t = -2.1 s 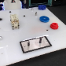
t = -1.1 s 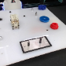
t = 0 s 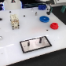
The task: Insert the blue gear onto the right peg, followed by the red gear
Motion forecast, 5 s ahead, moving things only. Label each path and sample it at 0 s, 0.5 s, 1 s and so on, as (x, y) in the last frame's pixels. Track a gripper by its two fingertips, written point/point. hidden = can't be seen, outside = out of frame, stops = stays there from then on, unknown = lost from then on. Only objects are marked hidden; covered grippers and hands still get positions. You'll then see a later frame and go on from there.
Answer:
blue gear: (45, 19) (45, 19) (45, 19) (45, 19) (45, 19) (46, 19) (47, 17) (48, 16) (47, 18) (45, 23) (44, 28)
gripper: (44, 16)/(60, 12) (40, 23)/(54, 19) (37, 21)/(51, 17) (34, 23)/(48, 19) (34, 23)/(48, 20) (37, 22)/(46, 20) (38, 20)/(48, 17) (36, 19)/(47, 16) (33, 22)/(46, 18) (30, 28)/(44, 24) (28, 37)/(43, 33)

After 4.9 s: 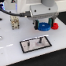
blue gear: (44, 27) (43, 34) (41, 37) (41, 38) (41, 38) (41, 38) (41, 40) (41, 42) stops
gripper: (28, 35)/(43, 31) (27, 46)/(42, 41) (25, 48)/(40, 44) (26, 49)/(40, 45) (26, 48)/(40, 44) (26, 50)/(40, 46) (26, 51)/(40, 47) (26, 52)/(41, 48) (25, 45)/(45, 39) (25, 34)/(46, 29) (23, 26)/(41, 21)

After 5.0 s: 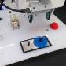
red gear: (54, 26) (54, 26) (54, 26) (54, 26) (54, 26) (54, 26) (54, 26) (54, 26) (55, 26) (56, 24) (56, 21)
gripper: (23, 26)/(41, 21) (23, 24)/(40, 20) (29, 28)/(47, 23) (36, 27)/(54, 22) (40, 24)/(56, 19) (44, 28)/(60, 23) (43, 32)/(58, 27) (43, 32)/(58, 27) (47, 30)/(55, 28) (49, 26)/(57, 24) (46, 26)/(55, 23)

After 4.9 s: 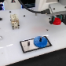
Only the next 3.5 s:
red gear: (57, 21) (54, 21) (49, 24) (47, 29) (45, 34) (43, 37) (43, 37) (41, 39)
gripper: (47, 26)/(56, 23) (42, 27)/(51, 24) (36, 32)/(46, 29) (33, 38)/(44, 35) (30, 46)/(41, 43) (29, 47)/(40, 44) (29, 45)/(39, 43) (28, 49)/(38, 46)

